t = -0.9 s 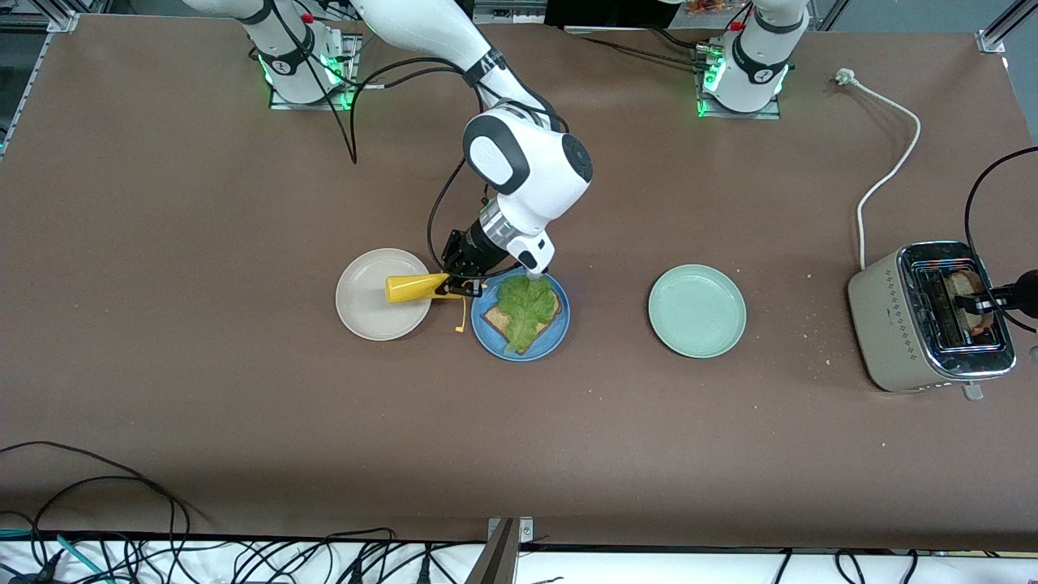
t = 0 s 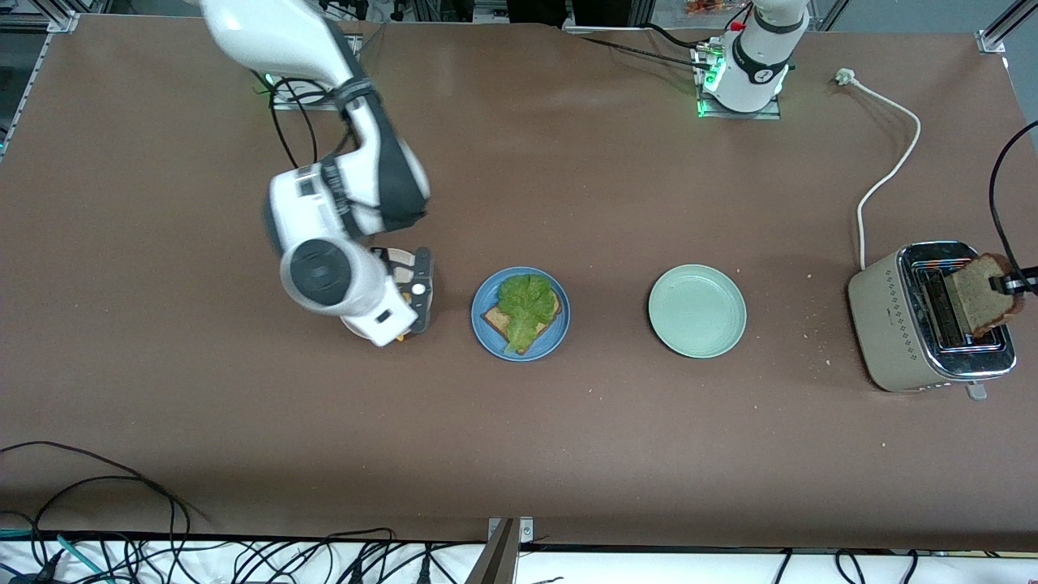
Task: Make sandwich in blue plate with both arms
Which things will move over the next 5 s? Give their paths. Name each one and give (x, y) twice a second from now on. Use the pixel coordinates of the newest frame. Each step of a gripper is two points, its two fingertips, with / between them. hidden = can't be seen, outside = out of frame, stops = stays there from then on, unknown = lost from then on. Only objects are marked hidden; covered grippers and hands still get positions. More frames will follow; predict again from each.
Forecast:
toasted bread slice: (981, 294) (909, 282) (837, 271) (711, 304) (601, 330) (531, 327) (517, 325) (512, 323) (512, 324) (518, 319) (525, 311)
robot's left gripper: (992, 283)/(997, 282) (976, 243)/(982, 242) (869, 249)/(873, 247) (723, 293)/(726, 290) (606, 321)/(608, 318) (532, 318)/(535, 315) (514, 314)/(516, 312) (508, 310)/(511, 307) (511, 312)/(516, 307) (525, 309)/(538, 296) (537, 298)/(553, 284)
robot's right gripper: (385, 296)/(386, 289) (338, 286)/(337, 279) (310, 283)/(308, 276) (299, 285)/(297, 279) (294, 286)/(291, 280) (297, 295)/(285, 268) (238, 312)/(224, 268) (204, 320)/(196, 271) (174, 310)/(190, 264) (129, 267)/(175, 238) (115, 210)/(176, 204)

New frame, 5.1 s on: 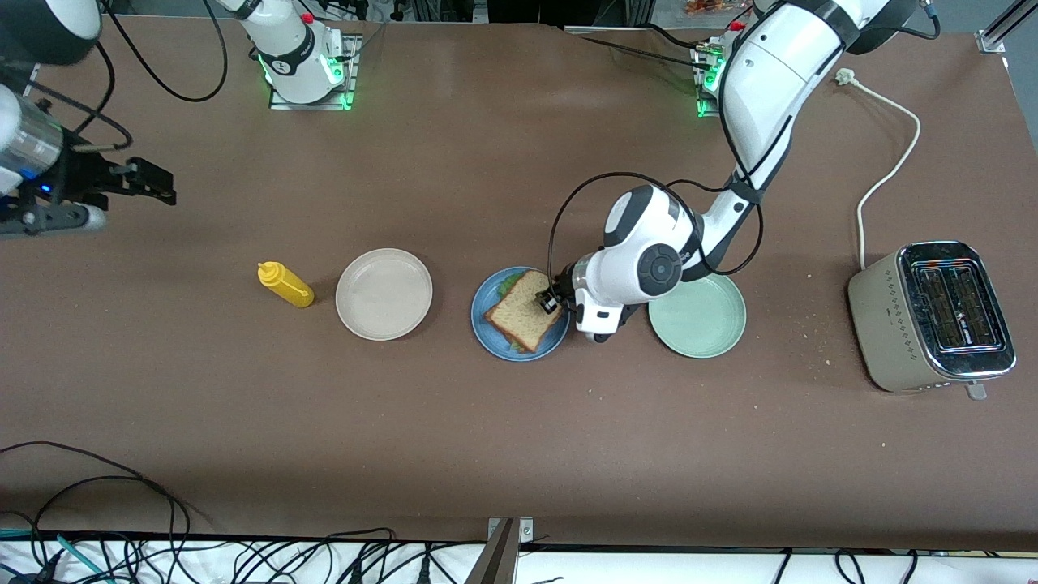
robot's left gripper: (537, 296)/(555, 280) (547, 291)/(578, 265) (634, 297)/(670, 263) (777, 276)/(824, 247) (855, 272)/(912, 259) (880, 292)/(940, 284) (880, 291)/(941, 285) (879, 290)/(940, 284) (880, 291)/(941, 284) (881, 271)/(941, 264) (876, 243)/(938, 237)
robot's right gripper: (109, 205)/(171, 200) (72, 195)/(137, 191) (80, 201)/(144, 197) (77, 201)/(142, 197) (68, 203)/(132, 201) (50, 203)/(117, 202) stops

